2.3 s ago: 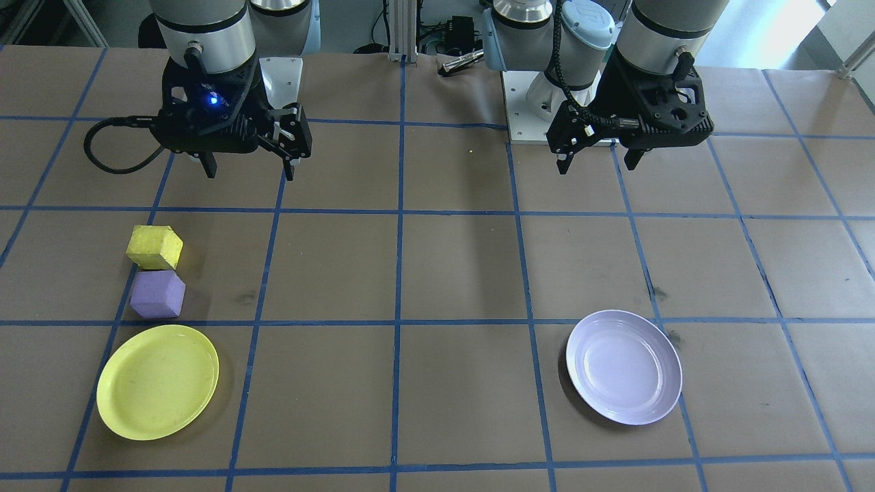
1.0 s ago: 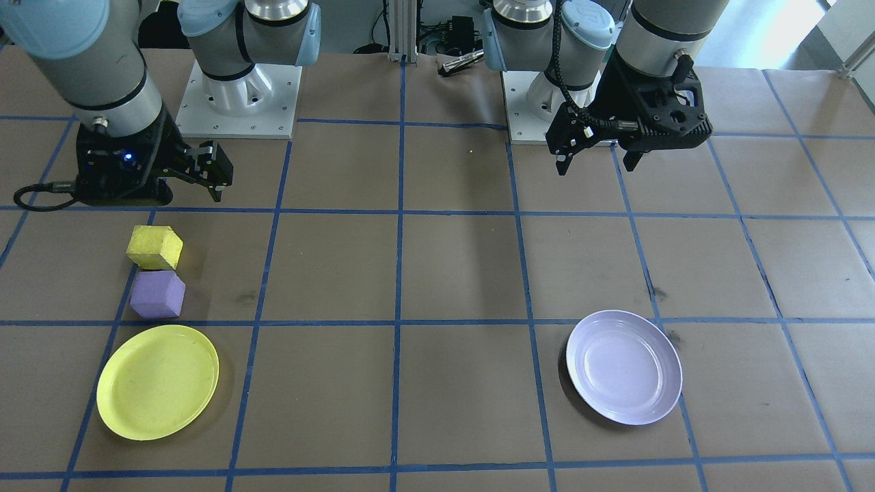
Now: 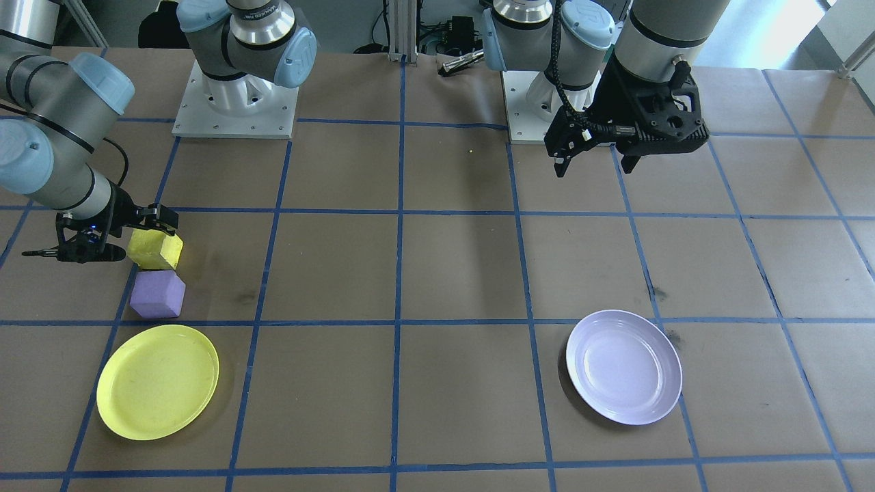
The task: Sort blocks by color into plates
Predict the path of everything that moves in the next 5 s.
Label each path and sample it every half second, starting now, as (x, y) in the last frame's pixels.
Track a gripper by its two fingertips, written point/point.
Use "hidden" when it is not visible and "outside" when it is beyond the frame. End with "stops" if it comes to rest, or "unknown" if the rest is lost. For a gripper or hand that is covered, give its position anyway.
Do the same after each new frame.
yellow block: (155, 247) (153, 249) (136, 252) (107, 258) (115, 330) (142, 367) (149, 373) stops
purple block: (157, 294) (157, 294) (157, 294) (157, 294) (157, 294) (157, 294) (157, 294) (157, 294) (157, 294) (157, 294) (176, 285)
robot's right gripper: (171, 232)/(121, 233) (166, 242)/(136, 243) (159, 243)/(127, 242) (126, 247)/(87, 245) (138, 320)/(95, 316) (164, 363)/(121, 361) (176, 366)/(120, 363) (168, 337)/(109, 336) (167, 301)/(111, 303) (179, 296)/(154, 296) (162, 287)/(141, 287)

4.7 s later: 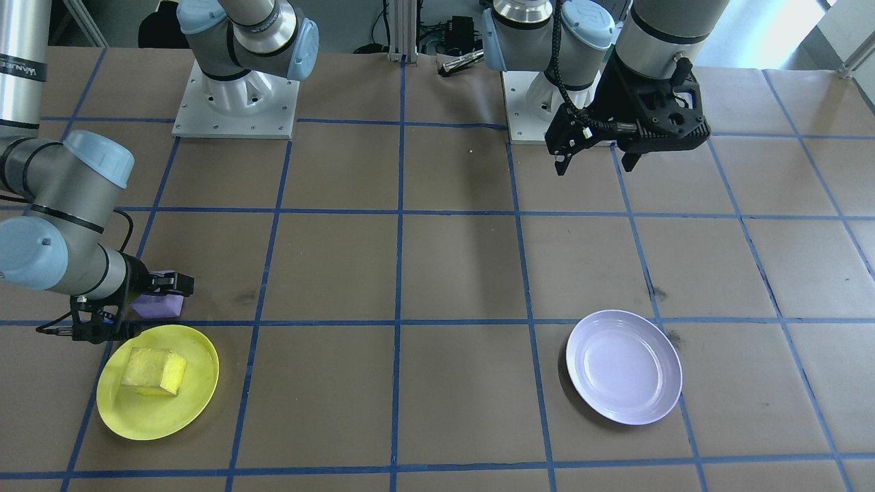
purple block: (157, 294) (186, 280) (215, 265) (300, 258) (400, 253) (469, 252) (472, 260) (474, 267) stops
robot's left gripper: (625, 166)/(563, 170) (625, 166)/(563, 170) (625, 167)/(562, 170) (625, 167)/(562, 170) (624, 168)/(562, 172) (624, 169)/(562, 173) (622, 169)/(561, 174) (585, 179)/(527, 189) (537, 198)/(487, 216) (518, 217)/(472, 233) (507, 239)/(463, 255)
robot's right gripper: (172, 290)/(151, 291) (161, 285)/(138, 285) (208, 259)/(183, 257) (351, 231)/(326, 230) (459, 236)/(434, 237) (487, 237)/(440, 242) (446, 244)/(394, 248) (292, 215)/(232, 215) (216, 175)/(144, 170) (211, 180)/(139, 176) (211, 162)/(139, 157)

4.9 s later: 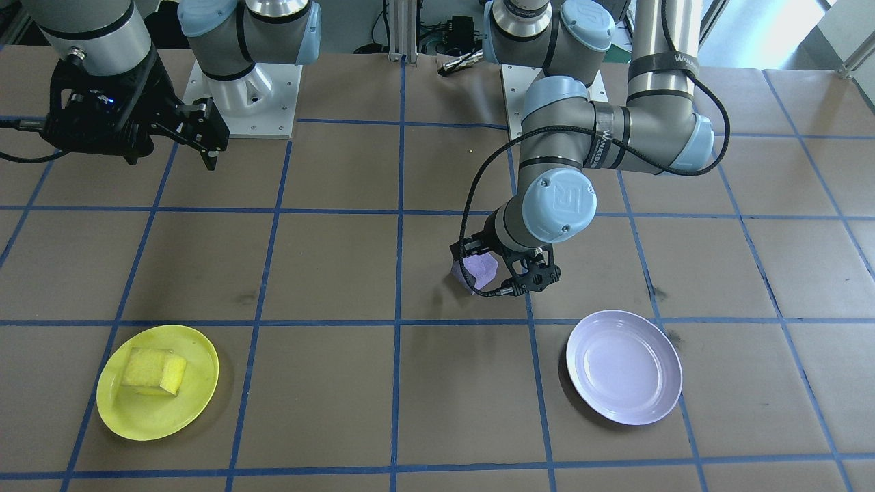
purple block: (474, 267) (474, 267) (475, 267) (477, 269) (507, 274) (589, 305) (637, 338) (632, 358) stops
robot's left gripper: (508, 237)/(464, 252) (503, 253)/(459, 268) (485, 267)/(460, 276) (472, 277)/(472, 277) (499, 280)/(499, 280) (587, 315)/(587, 315) (658, 349)/(624, 347) (670, 349)/(621, 346) (669, 323)/(613, 318) (647, 250)/(579, 244) (632, 183)/(562, 177)
robot's right gripper: (210, 165)/(138, 160) (208, 160)/(134, 155) (197, 176)/(121, 169) stops

